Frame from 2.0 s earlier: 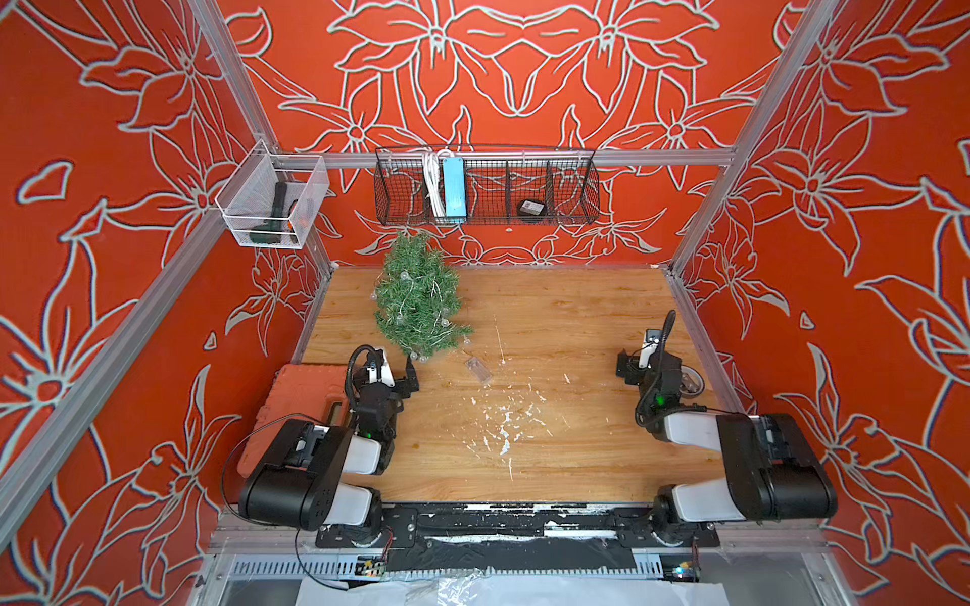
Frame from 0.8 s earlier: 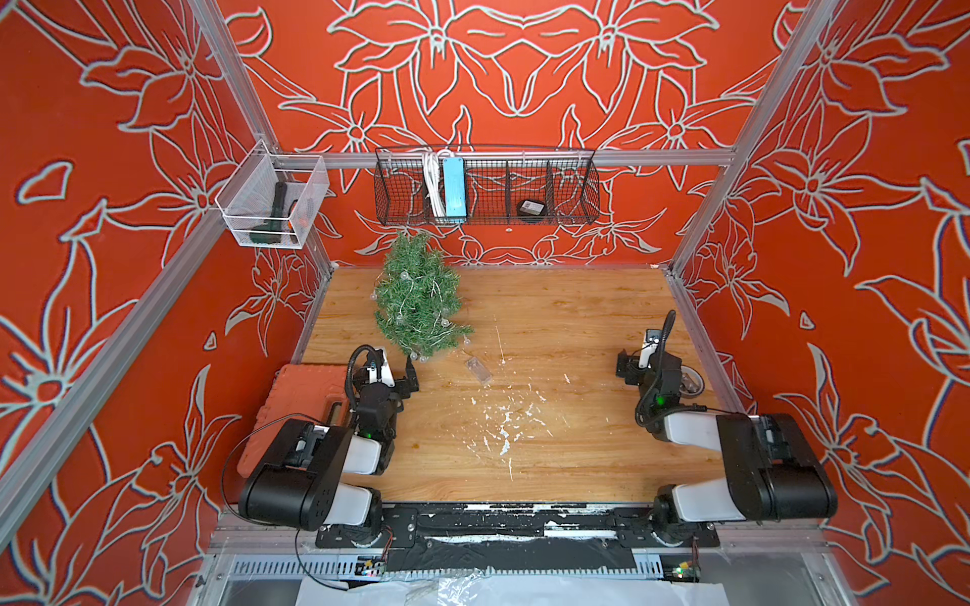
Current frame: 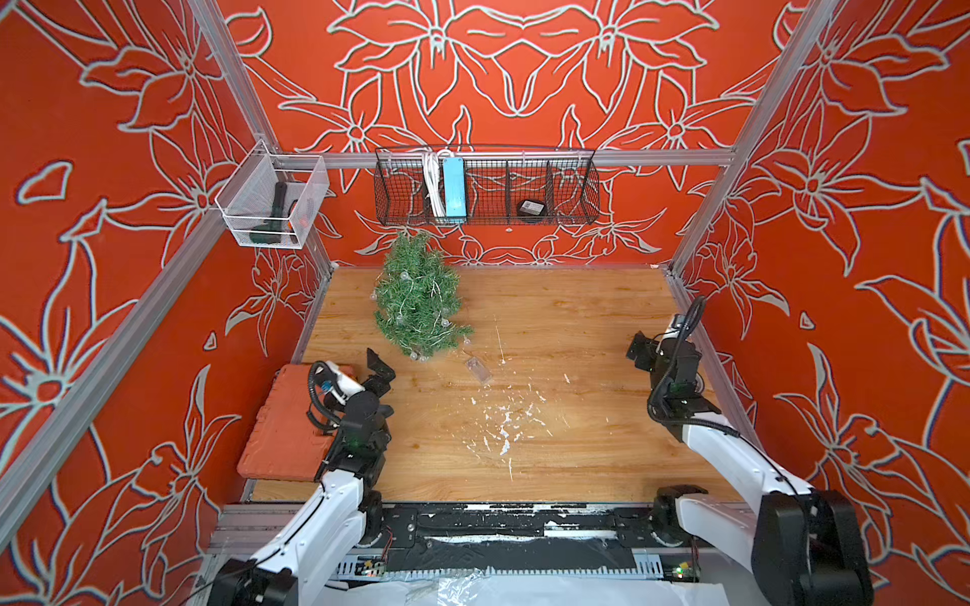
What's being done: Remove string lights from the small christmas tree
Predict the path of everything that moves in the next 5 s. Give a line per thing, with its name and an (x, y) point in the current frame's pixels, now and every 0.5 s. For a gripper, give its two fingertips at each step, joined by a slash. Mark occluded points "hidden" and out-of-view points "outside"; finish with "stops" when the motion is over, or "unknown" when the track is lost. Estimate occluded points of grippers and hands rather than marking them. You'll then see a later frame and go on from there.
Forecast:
small green christmas tree: (417, 297) (417, 297) (417, 297) (417, 297) (420, 297) (438, 294) (469, 289) (490, 287) stops
clear string lights: (426, 309) (426, 309) (426, 309) (426, 309) (429, 309) (445, 306) (473, 301) (490, 300) stops
robot's left gripper: (338, 376)/(368, 351) (352, 367)/(367, 341) (369, 339)/(376, 319) (380, 320)/(385, 304) (397, 314)/(402, 302) (418, 311)/(423, 301) (455, 308)/(460, 300) (479, 311)/(484, 304) (462, 316)/(468, 307) stops
robot's right gripper: (642, 333)/(681, 346) (625, 335)/(652, 357) (608, 331)/(633, 350) (610, 325)/(634, 343) (609, 325)/(634, 343) (607, 327)/(632, 345) (605, 327)/(630, 344) (599, 328)/(623, 343) (586, 325)/(610, 337) (526, 314)/(542, 321) (523, 317)/(529, 320)

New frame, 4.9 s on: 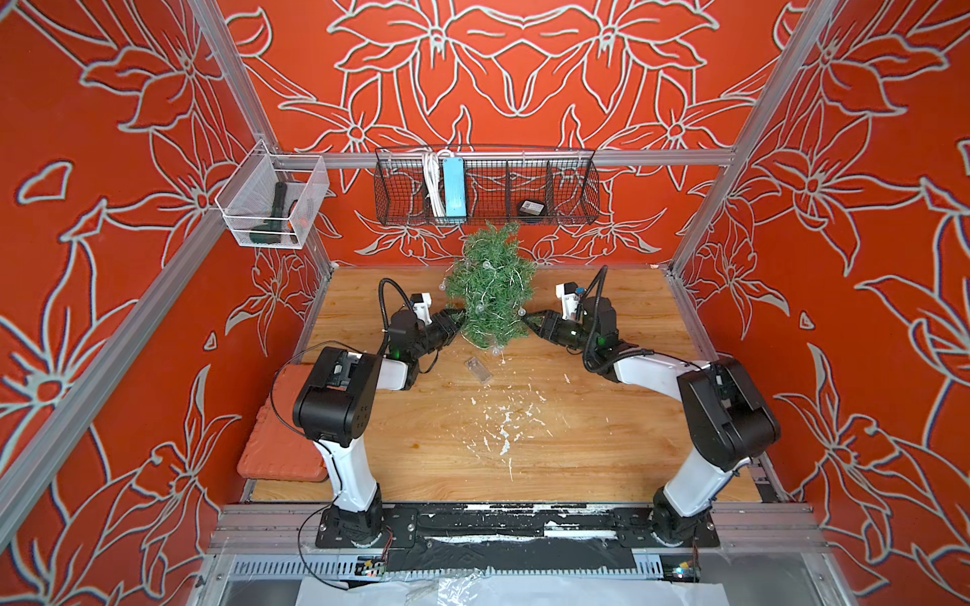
small green christmas tree: (491, 288) (496, 291) (511, 301) stops
clear string lights: (491, 301) (495, 304) (508, 311) stops
robot's left gripper: (464, 321)/(469, 312) (465, 321)/(470, 313) (471, 332)/(476, 324) (464, 339)/(472, 328) (440, 333)/(456, 315) (431, 330)/(439, 314) (438, 323)/(447, 313) (441, 326)/(450, 316) (446, 321)/(455, 312) (457, 308)/(468, 303) (469, 300)/(485, 302)
robot's right gripper: (522, 317)/(530, 321) (528, 320)/(528, 320) (539, 327)/(540, 327) (547, 343)/(562, 351) (570, 347)/(592, 356) (537, 358)/(554, 353) (530, 345)/(544, 340) (527, 339)/(537, 335) (533, 335)/(538, 333) (541, 336)/(546, 334) (534, 287)/(539, 284)

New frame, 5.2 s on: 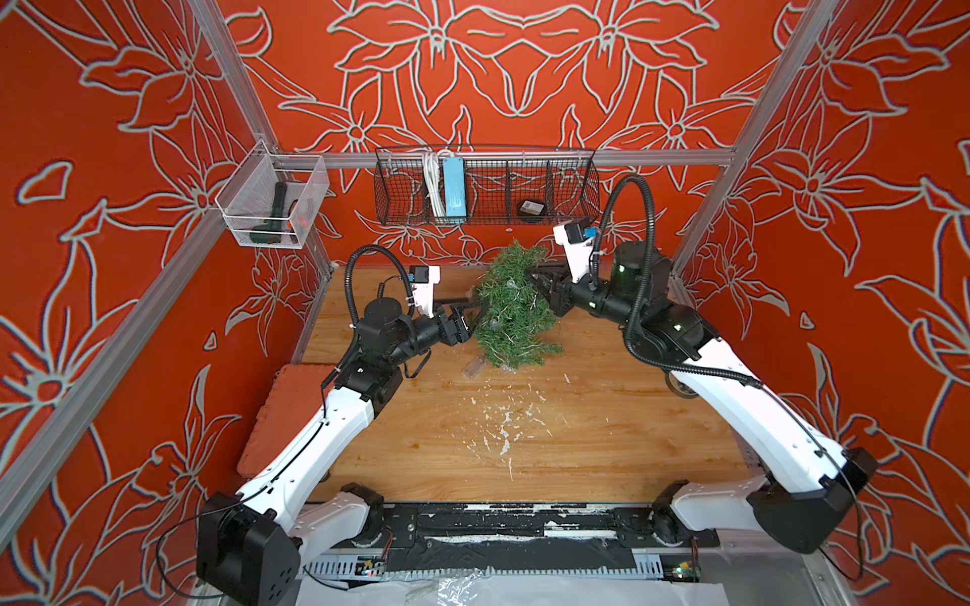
robot's left gripper: (469, 301)/(487, 305) (469, 303)/(488, 306) (472, 305)/(491, 308) (471, 305)/(490, 307) (477, 307)/(498, 312) (482, 318)/(504, 326) (482, 320)/(500, 325) (477, 306)/(485, 308) (474, 290)/(475, 290) stops
robot's right gripper: (525, 272)/(530, 268) (559, 275)/(564, 273) (544, 258)/(549, 256) (520, 269)/(524, 265) (507, 269)/(511, 265) (492, 274)/(496, 269) (485, 287)/(489, 282) (484, 314)/(487, 309) (489, 346)/(492, 341) (499, 369)/(513, 352) (513, 342)/(532, 323)

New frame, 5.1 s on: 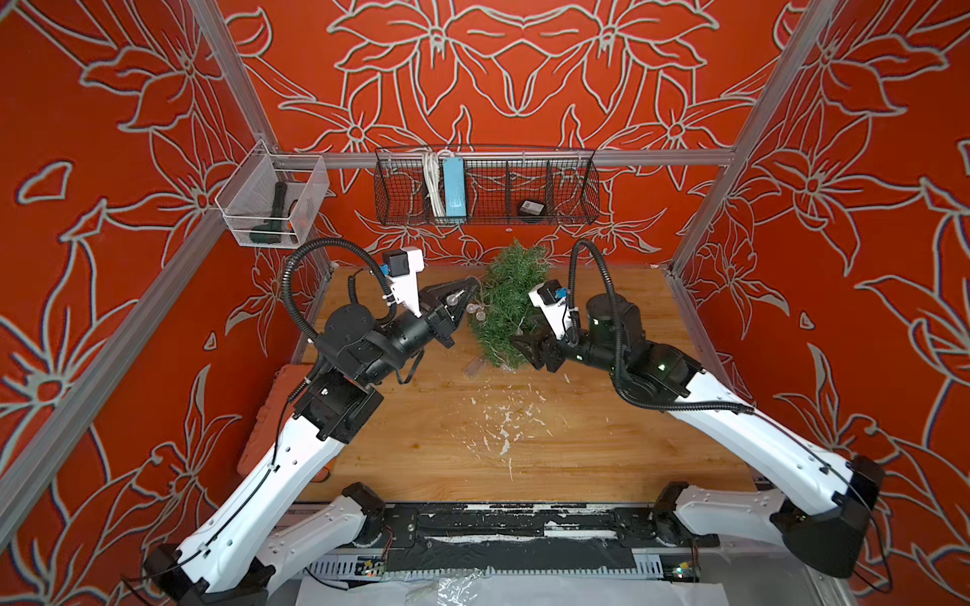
clear string lights: (499, 321) (501, 319) (507, 315) (523, 308) (539, 301) (541, 300) stops
robot's left gripper: (476, 282)/(477, 282) (488, 272)/(488, 272) (508, 263)/(509, 263) (552, 249)/(557, 251) (582, 244)/(596, 247) (583, 250)/(602, 254) (582, 253)/(603, 259) (577, 257)/(605, 266) (576, 270)/(608, 280) (582, 262)/(625, 286) (571, 254)/(614, 281)
robot's right gripper: (509, 340)/(528, 320) (501, 325)/(518, 306) (513, 301)/(514, 300) (571, 254)/(572, 254) (610, 223)/(611, 223) (616, 214)/(617, 214) (619, 211)/(619, 211) (619, 210)/(620, 210) (619, 218)/(620, 218) stops

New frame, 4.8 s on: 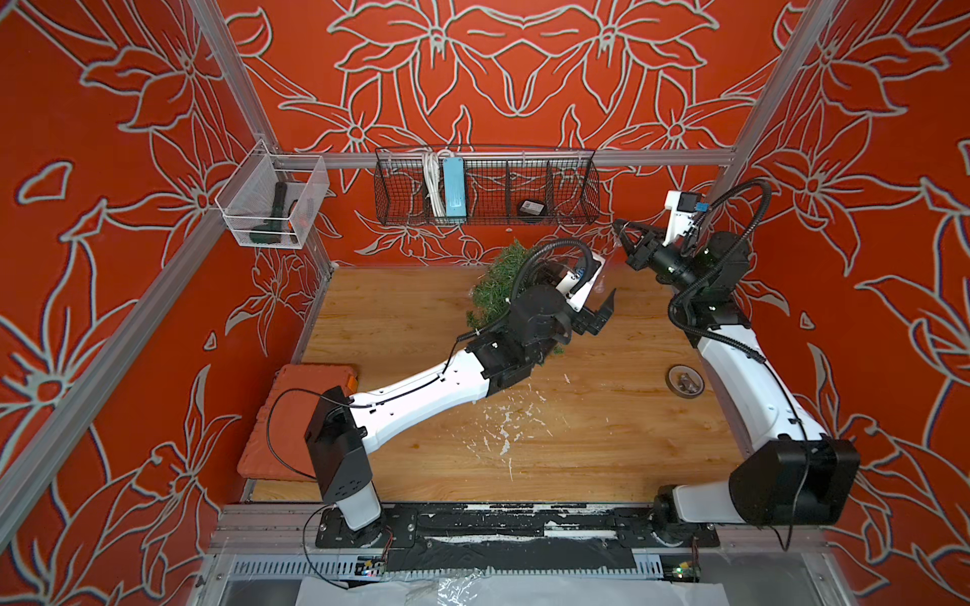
clear string lights: (547, 301) (547, 301) (540, 292) (530, 277) (524, 277) (520, 279) (517, 277) (515, 277) (515, 277) (515, 277) (505, 285)
robot's left gripper: (573, 263)/(615, 291) (558, 220)/(604, 248) (493, 192)/(528, 209) (501, 193)/(527, 208) (512, 197)/(531, 213) (520, 205)/(536, 219) (527, 210)/(537, 219) (528, 210)/(530, 211) (526, 212)/(532, 216) (524, 211)/(525, 211) (490, 199)/(491, 200)
robot's right gripper: (615, 222)/(616, 221) (615, 218)/(615, 218) (604, 191)/(604, 190) (573, 156)/(574, 156) (554, 161)/(555, 161) (543, 163)/(544, 163) (536, 165)/(536, 165) (531, 177)/(531, 177) (532, 174)/(532, 174) (532, 172)/(532, 172) (530, 192)/(538, 189)

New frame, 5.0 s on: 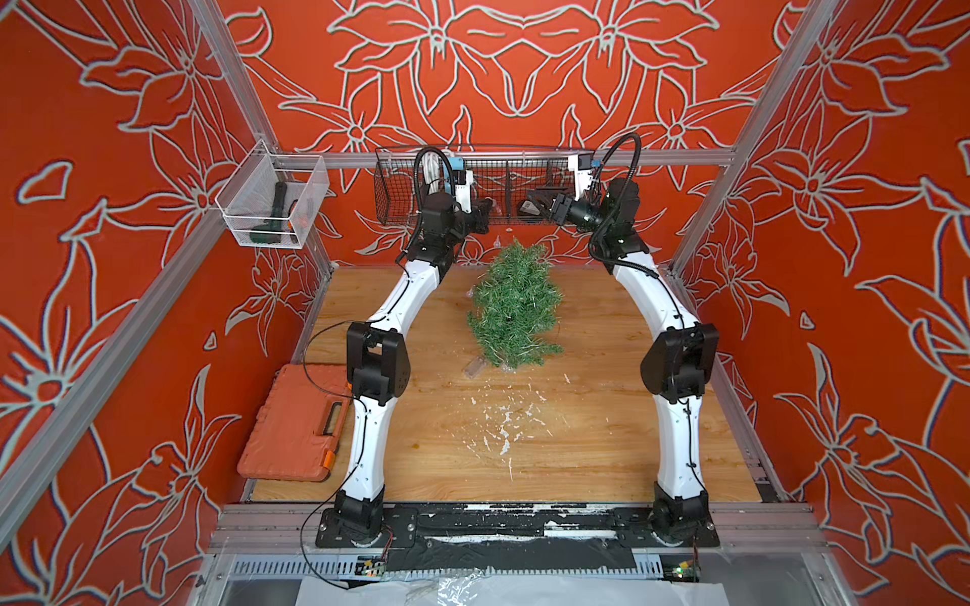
clear string lights: (505, 285) (488, 291) (468, 297) (448, 303) (432, 308) stops
robot's left gripper: (491, 199)/(491, 200) (460, 191)/(461, 191) (412, 195)/(413, 195) (368, 211)/(369, 210) (345, 210)/(346, 210) (349, 216)/(350, 215) (357, 226)/(358, 226) stops
robot's right gripper: (530, 192)/(537, 189) (547, 197)/(556, 194) (560, 204)/(570, 201) (574, 217)/(586, 213) (554, 266)/(567, 256) (487, 340)/(501, 319) (446, 329)/(461, 307) (432, 314)/(445, 296) (433, 306)/(437, 300) (434, 307)/(434, 306) (446, 287)/(447, 286)

